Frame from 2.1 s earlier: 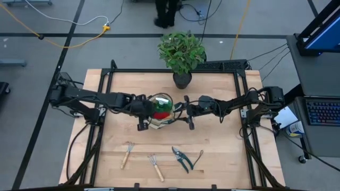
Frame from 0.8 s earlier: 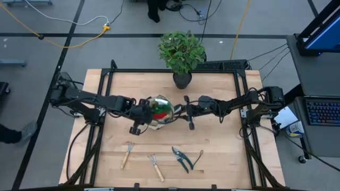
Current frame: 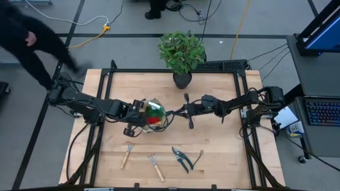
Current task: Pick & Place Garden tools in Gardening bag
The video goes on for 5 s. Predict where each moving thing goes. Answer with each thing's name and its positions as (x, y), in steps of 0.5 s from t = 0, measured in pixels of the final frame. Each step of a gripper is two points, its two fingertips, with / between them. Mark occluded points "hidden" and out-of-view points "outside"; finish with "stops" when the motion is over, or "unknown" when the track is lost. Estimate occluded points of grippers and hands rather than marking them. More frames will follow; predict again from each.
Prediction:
wooden-handled mini rake: (127, 155) (127, 155) (127, 155) (127, 155) hidden hidden hidden hidden hidden hidden (147, 117)
robot's left gripper: (142, 119)/(142, 119) (145, 121)/(145, 121) (152, 117)/(152, 120) (152, 124)/(153, 129) (141, 146)/(143, 151) (127, 160)/(131, 163) (122, 157)/(126, 161) (122, 156)/(126, 159) (127, 157)/(129, 159) (146, 144)/(147, 146) (153, 114)/(154, 116)
robot's right gripper: (172, 114)/(172, 114) (173, 116)/(172, 113) (173, 117)/(172, 111) (173, 117)/(172, 111) (173, 119)/(172, 113) (174, 126)/(172, 121) stops

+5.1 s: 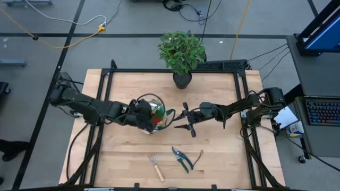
robot's left gripper: (153, 112)/(155, 113) (151, 111)/(153, 113) (144, 121)/(146, 123) (141, 124)/(144, 127) (140, 123)/(144, 126) (149, 117)/(152, 122) (156, 132)/(156, 138) (159, 148)/(158, 153) (161, 163)/(157, 167) (160, 165)/(156, 169) (159, 166)/(157, 168)
robot's right gripper: (174, 127)/(173, 121) (175, 129)/(173, 123) (174, 127)/(173, 121) (173, 123)/(173, 117) stops

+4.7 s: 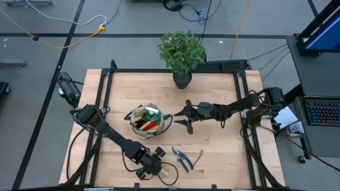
canvas gardening bag: (147, 121) (147, 121) (147, 121) (147, 121) (147, 121) (147, 123) (145, 125) stops
wooden-handled mini rake: (157, 167) (156, 163) hidden hidden hidden hidden hidden (145, 126) stops
robot's left gripper: (160, 165)/(156, 169) (161, 164)/(160, 166) (159, 129)/(160, 132) (153, 110)/(155, 112) (153, 114)/(155, 115) (149, 121)/(151, 123) (144, 125)/(146, 127) (144, 121)/(146, 125) (143, 122)/(146, 127) (146, 121)/(150, 128) (136, 99)/(141, 106)
robot's right gripper: (174, 121)/(174, 116) (174, 121)/(174, 116) (174, 121)/(174, 116) (174, 121)/(174, 116) (174, 121)/(174, 116) (174, 121)/(174, 116) (174, 121)/(174, 116) (174, 121)/(174, 116) (174, 121)/(174, 116) (177, 131)/(175, 125) (183, 144)/(181, 137)

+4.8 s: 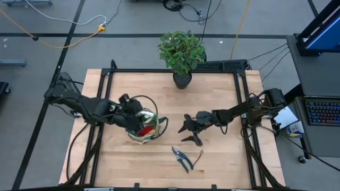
teal pruning shears: (183, 159) (183, 159) (183, 159) (183, 159) (183, 159) (184, 159) (182, 147) (174, 125) (165, 122) (154, 122) (140, 124)
robot's left gripper: (142, 106)/(146, 114) (131, 93)/(136, 100) (130, 87)/(136, 93) (130, 86)/(136, 93) (130, 86)/(136, 93) (130, 86)/(136, 93) (130, 86)/(136, 93) (131, 92)/(136, 98) (124, 91)/(130, 98) (125, 96)/(130, 102) (124, 95)/(130, 102)
robot's right gripper: (181, 140)/(178, 132) (186, 152)/(185, 144) (184, 163)/(184, 155) (187, 163)/(188, 155) (187, 161)/(188, 154) (191, 152)/(191, 148) (188, 144)/(188, 143) (178, 120)/(178, 119) (170, 109)/(170, 108) (158, 113)/(158, 112) (143, 115)/(143, 113)

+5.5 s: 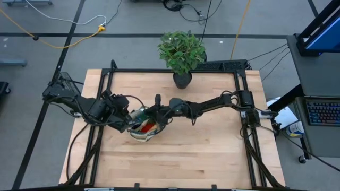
canvas gardening bag: (143, 124) (144, 122) (146, 119) (146, 119) (147, 119) (147, 119) (147, 119) (149, 117) (151, 116) (155, 117) (160, 117)
wooden-handled mini rake: (143, 125) (144, 122) (146, 120) (146, 120) (147, 119) (147, 119) (147, 119) (148, 116) (151, 114) (155, 115) (160, 115)
wooden-handled mini rake: (143, 124) (144, 121) (146, 119) (146, 119) (147, 118) (147, 118) (147, 118) (149, 115) (151, 114) (155, 115) (160, 115)
teal pruning shears: (140, 121) (142, 120) (144, 118) (146, 118) (147, 117) (147, 117) (147, 117) (150, 114) (154, 113) (159, 114) (164, 114)
robot's left gripper: (122, 98)/(127, 105) (122, 98)/(127, 105) (122, 99)/(127, 105) (121, 101)/(126, 108) (119, 110)/(123, 118) (119, 118)/(123, 125) (124, 118)/(128, 123) (127, 117)/(127, 118) (134, 108)/(134, 108) (138, 105)/(138, 105) (141, 100)/(141, 101)
robot's right gripper: (145, 113)/(144, 111) (150, 112)/(149, 110) (151, 116)/(149, 112) (154, 111)/(152, 106) (171, 118)/(168, 112) (170, 124)/(168, 117) (167, 121)/(165, 115) (163, 115)/(163, 115) (166, 102)/(166, 102) (167, 109)/(167, 109) (168, 104)/(168, 104)

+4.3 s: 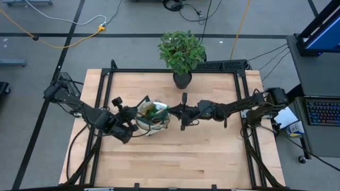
canvas gardening bag: (152, 117) (158, 117) (163, 117) (167, 117) stops
wooden-handled mini rake: (152, 115) (158, 115) (163, 115) stops
wooden-handled mini rake: (153, 115) (158, 115) (164, 115) (168, 115) stops
teal pruning shears: (157, 114) (162, 114) (167, 114) (171, 115) (171, 115) (170, 116) stops
robot's left gripper: (136, 107)/(137, 107) (139, 103)/(139, 103) (152, 105)/(152, 106) (156, 106)/(156, 107) (156, 106)/(157, 108) (157, 107)/(157, 109) (155, 107)/(155, 110) (151, 101)/(152, 107) (138, 97)/(139, 102) (125, 89)/(127, 93) (114, 81)/(116, 84)
robot's right gripper: (166, 109)/(166, 109) (167, 106)/(167, 106) (168, 105)/(168, 105) (171, 110)/(171, 109) (172, 107)/(172, 105) (173, 112)/(173, 106) (175, 119)/(175, 110) (180, 122)/(179, 113) (185, 124)/(184, 115) (196, 122)/(195, 112) (208, 104)/(209, 101)

